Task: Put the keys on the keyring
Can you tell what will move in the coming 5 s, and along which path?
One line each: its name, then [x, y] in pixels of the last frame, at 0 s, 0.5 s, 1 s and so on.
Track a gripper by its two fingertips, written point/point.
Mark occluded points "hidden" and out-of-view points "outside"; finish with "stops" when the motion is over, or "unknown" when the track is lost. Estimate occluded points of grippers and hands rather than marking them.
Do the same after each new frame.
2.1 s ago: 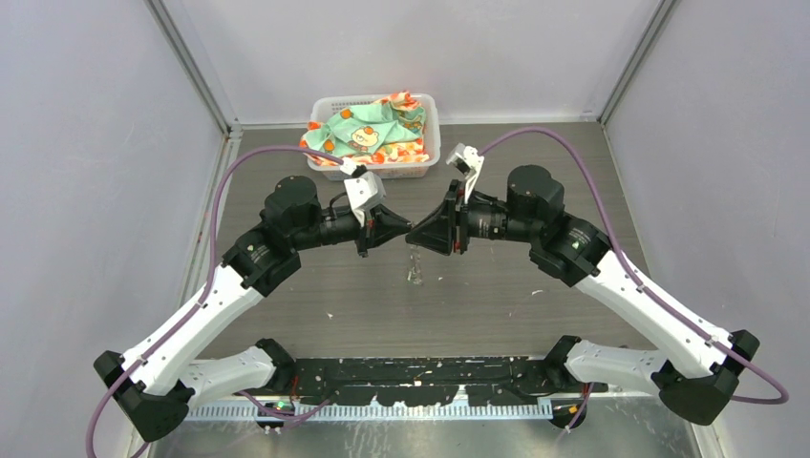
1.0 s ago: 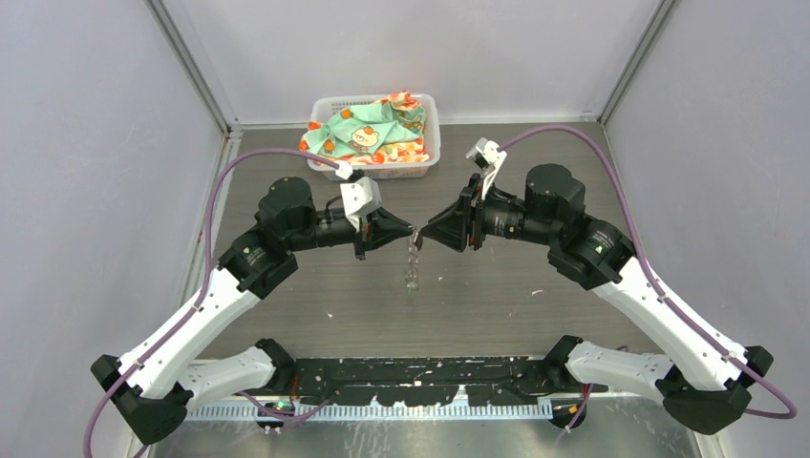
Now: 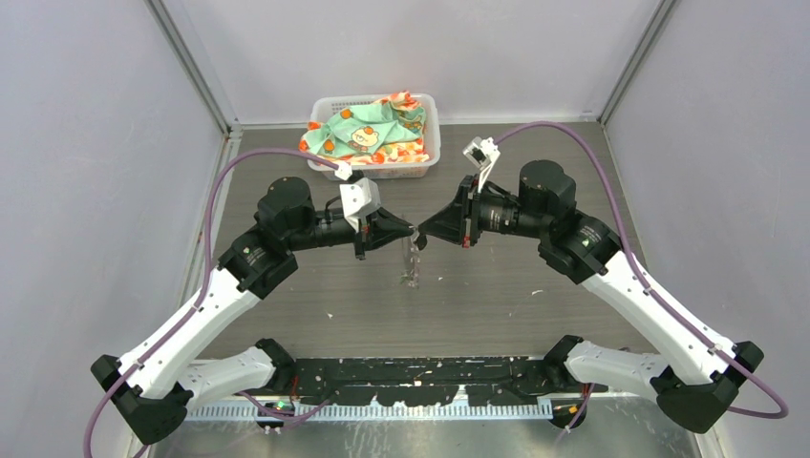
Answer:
large metal keyring plate: [411, 257] [416, 259] [420, 265] [421, 263] [418, 264] [416, 262] [416, 259] [423, 273] [422, 280] stops
black-headed key: [421, 240] [420, 241] [424, 245] [428, 247] [428, 245] [427, 246] [426, 249] [429, 257] [431, 265] [429, 268] [428, 272]
green-headed key: [410, 282] [416, 287] [416, 297] [415, 294] [411, 302] [410, 296] [411, 288] [424, 306] [418, 310] stops
robot's left gripper: [413, 228]/[413, 229] [414, 225]/[415, 226] [418, 227]/[418, 228] [422, 235]/[422, 236] [421, 229]/[421, 230] [423, 227]/[423, 228] [424, 225]/[424, 226] [416, 225]/[415, 247] [422, 234]/[420, 244] [419, 251]/[416, 260] [419, 258]/[418, 259]
robot's right gripper: [420, 227]/[420, 227] [420, 229]/[420, 228] [431, 232]/[440, 220] [432, 234]/[432, 223] [425, 233]/[424, 229] [425, 228]/[425, 228] [424, 229]/[424, 229] [430, 239]/[430, 238] [427, 252]/[427, 252] [424, 254]/[424, 253] [422, 257]/[422, 256]

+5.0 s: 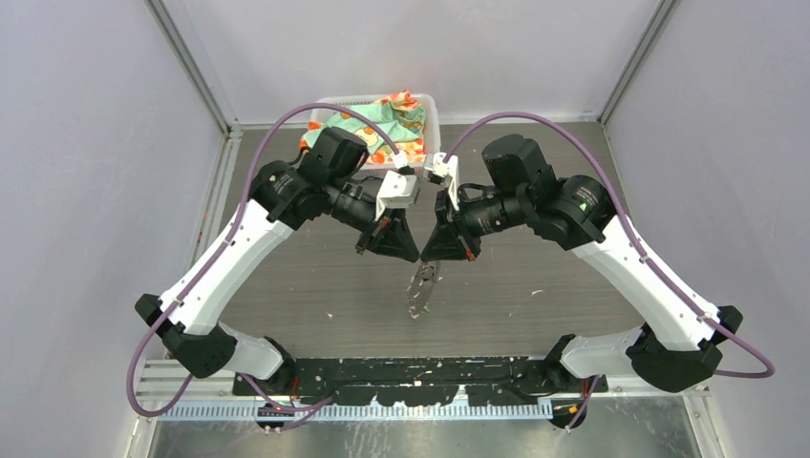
large metal keyring plate: [421, 286] [423, 277] [426, 264] [427, 254] [424, 252] [423, 256] [425, 263] [428, 270] stops
black-headed key: [428, 272] [426, 265] [429, 249] [435, 238] [436, 240] [434, 248] [433, 254] [434, 261] stops
green-headed key: [415, 312] [422, 301] [428, 300] [423, 293] [410, 286] [412, 288] [421, 292] [435, 297] [438, 298] [434, 297] [429, 299]
robot's left gripper: [419, 258]/[418, 259] [420, 255]/[420, 255] [421, 228]/[421, 229] [427, 215]/[427, 215] [426, 220]/[426, 221] [425, 219]/[425, 220] [426, 224]/[424, 239] [424, 245]/[422, 251] [421, 245]/[419, 252] [424, 243]/[423, 247] [423, 245]/[423, 246]
robot's right gripper: [422, 257]/[422, 256] [423, 250]/[424, 247] [436, 250]/[448, 232] [436, 237]/[442, 230] [438, 231]/[450, 217] [429, 224]/[429, 223] [424, 236]/[424, 235] [426, 242]/[426, 242] [425, 244]/[425, 244] stops

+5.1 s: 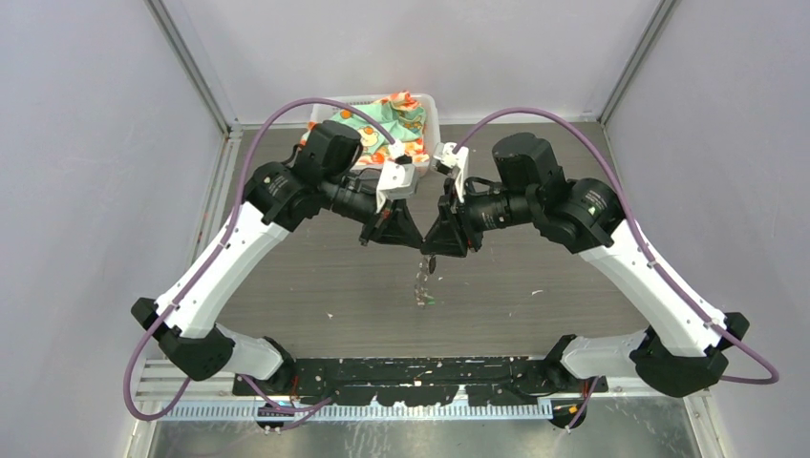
large metal keyring plate: [423, 275] [424, 246] [428, 248] [428, 248] [424, 241] [418, 247] [423, 242] [423, 244] [426, 257] [429, 268] [428, 270]
black-headed key: [432, 263] [439, 237] [437, 233] [436, 236] [433, 240] [431, 232] [434, 243] [432, 239] [432, 250] [433, 261] [433, 263]
green-headed key: [428, 300] [414, 270] [439, 289] [436, 280] [417, 270] [405, 281] [433, 271] [427, 267] [432, 280] [438, 292] [438, 287]
robot's left gripper: [423, 244]/[423, 245] [425, 219]/[425, 220] [425, 218]/[425, 219] [424, 219]/[424, 220] [424, 218]/[424, 219] [424, 217]/[424, 217] [423, 217]/[423, 217] [423, 217]/[423, 217] [424, 221]/[421, 238] [425, 243]/[423, 251] [424, 239]/[422, 248]
robot's right gripper: [422, 249]/[425, 240] [445, 242]/[455, 227] [432, 229]/[443, 218] [436, 221]/[438, 219] [434, 224]/[435, 224] [426, 232]/[428, 230] [437, 223]/[447, 209] [429, 219]/[430, 217] [429, 233]/[429, 233] [430, 241]/[431, 241] [432, 245]/[432, 244]

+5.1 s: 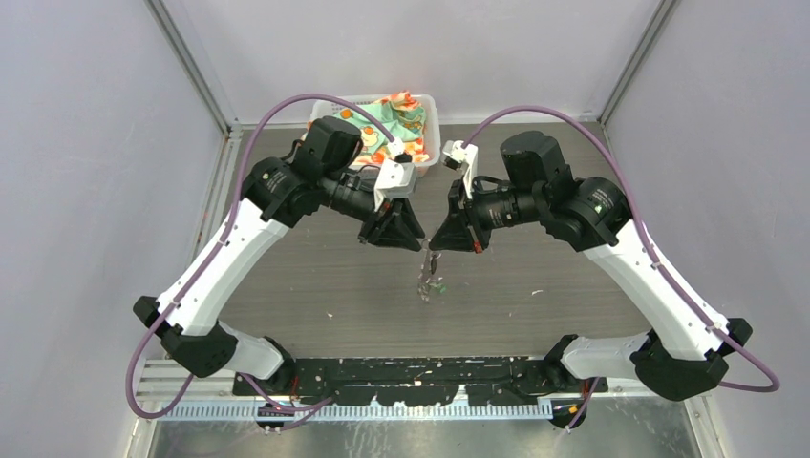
large metal keyring plate: [428, 271] [419, 274] [420, 274] [431, 252] [439, 231] [433, 226] [437, 234] [437, 235] [434, 234] [431, 236] [428, 238]
black-headed key: [433, 263] [429, 264] [428, 263] [437, 242] [446, 213] [446, 207] [445, 208] [444, 209] [444, 212] [442, 217] [440, 222]
green-headed key: [438, 286] [409, 301] [416, 301] [427, 284] [429, 264] [421, 244] [439, 273] [443, 278] [437, 270] [429, 264] [421, 259]
robot's left gripper: [424, 238]/[422, 247] [425, 240]/[423, 245] [424, 247]/[424, 248] [429, 231]/[429, 231] [438, 196]/[438, 196] [433, 194]/[433, 195] [433, 193]/[433, 194] [432, 193]/[432, 194] [432, 201]/[432, 202] stops
robot's right gripper: [431, 244]/[431, 244] [428, 246]/[428, 246] [426, 249]/[426, 248] [448, 239]/[454, 227] [448, 214]/[460, 203] [443, 208]/[456, 195] [443, 198]/[448, 194] [447, 195]/[448, 195] [449, 200]/[449, 199] [447, 207]/[447, 207] [437, 212]/[443, 209]

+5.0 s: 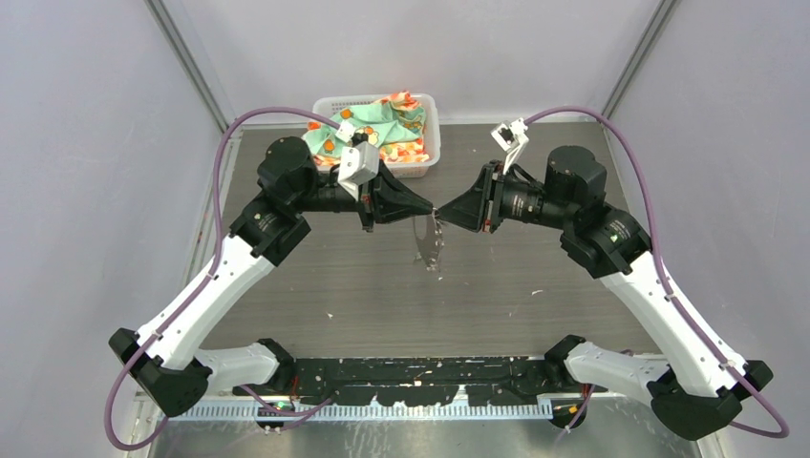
large metal keyring plate: [428, 238] [431, 241] [430, 245] [429, 249] [439, 261] [422, 275] [429, 281] [428, 284] [429, 286] [432, 270] [438, 245]
black-headed key: [440, 221] [439, 229] [438, 234] [437, 239] [442, 257] [434, 266] [435, 269] [435, 271] [434, 272] [437, 259] [442, 237]
green-headed key: [420, 258] [427, 269] [425, 275] [423, 282] [440, 286] [408, 300] [421, 307] [420, 306] [430, 310] [435, 292] [436, 272]
robot's left gripper: [432, 207]/[432, 208] [431, 208]/[431, 209] [432, 208]/[432, 209] [431, 212]/[431, 216] [433, 219]/[429, 235] [425, 254]/[420, 264] [425, 251]/[421, 260] [428, 245]/[425, 254] [424, 260]/[423, 262] [427, 257]/[427, 258] [433, 219]/[433, 220]
robot's right gripper: [437, 212]/[441, 209] [448, 222]/[457, 205] [436, 215]/[438, 207] [438, 217]/[438, 217] [437, 238]/[437, 238] [430, 249]/[430, 248] [431, 253]/[431, 253] [430, 255]/[430, 255] [426, 256]/[427, 256] [423, 253]/[426, 247] [457, 237]/[467, 222]

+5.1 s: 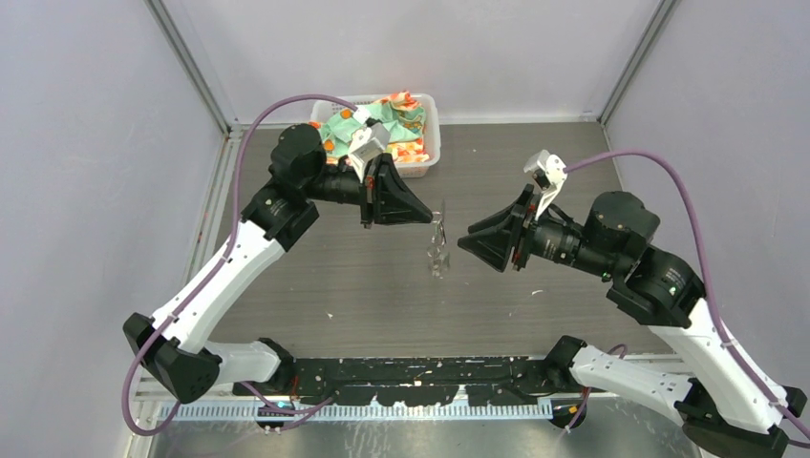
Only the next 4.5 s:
large metal keyring plate: [439, 240] [437, 249] [416, 269] [392, 293] [376, 310] [390, 297] [428, 261] [442, 249] stops
black-headed key: [443, 233] [442, 240] [412, 275] [379, 314] [357, 342] [363, 325] [382, 275] [397, 249] stops
green-headed key: [437, 268] [440, 274] [432, 276] [421, 288] [414, 297] [427, 290] [460, 267] [475, 261] stops
robot's left gripper: [432, 217]/[432, 217] [435, 224]/[435, 224] [435, 229]/[434, 230] [386, 187]/[392, 206] [319, 197]/[343, 213] [291, 208]/[321, 224] [291, 212]/[322, 228] [295, 209]/[326, 223] [302, 235]/[331, 242] [298, 229]/[329, 239]
robot's right gripper: [456, 238]/[465, 226] [441, 238]/[447, 230] [433, 233]/[437, 228] [425, 265]/[445, 250] [385, 304]/[405, 282] [387, 291]/[407, 269] [452, 245]/[479, 235] [489, 203]/[526, 205] [545, 218]/[581, 232] [540, 221]/[574, 234]

